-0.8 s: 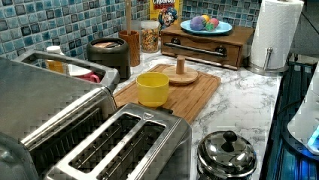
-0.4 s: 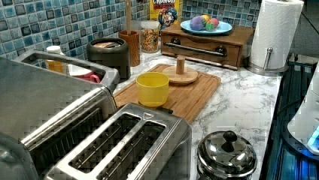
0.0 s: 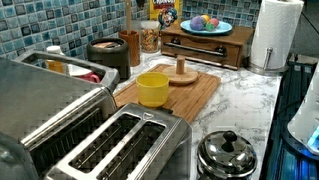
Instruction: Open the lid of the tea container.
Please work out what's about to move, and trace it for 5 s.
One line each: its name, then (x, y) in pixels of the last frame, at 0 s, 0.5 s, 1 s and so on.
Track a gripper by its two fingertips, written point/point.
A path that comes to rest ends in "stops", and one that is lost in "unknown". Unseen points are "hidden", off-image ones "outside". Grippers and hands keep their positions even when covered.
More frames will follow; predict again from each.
round wooden lid with peg handle: (180, 73) (180, 73) (180, 73) (180, 73) (180, 73) (180, 73) (179, 73) (178, 73) (179, 72) (183, 72) (170, 48)
black robot gripper: outside (162, 22)/(166, 22) (175, 25)/(180, 25) (172, 34)/(194, 33) (171, 49)/(195, 47) (171, 63)/(194, 59) (172, 67)/(191, 64) (172, 69)/(187, 67) (174, 71)/(185, 69) (178, 71)/(189, 69) (165, 46)/(176, 44)

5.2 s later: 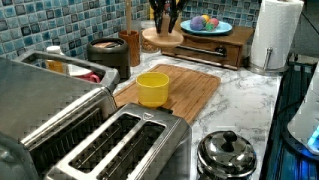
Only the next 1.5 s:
round wooden lid with peg handle: (163, 35) (165, 16) (168, 17) (168, 17)
black robot gripper: (159, 33)/(170, 32) (159, 14)/(172, 13) (162, 13)/(175, 12) (163, 13)/(176, 12)

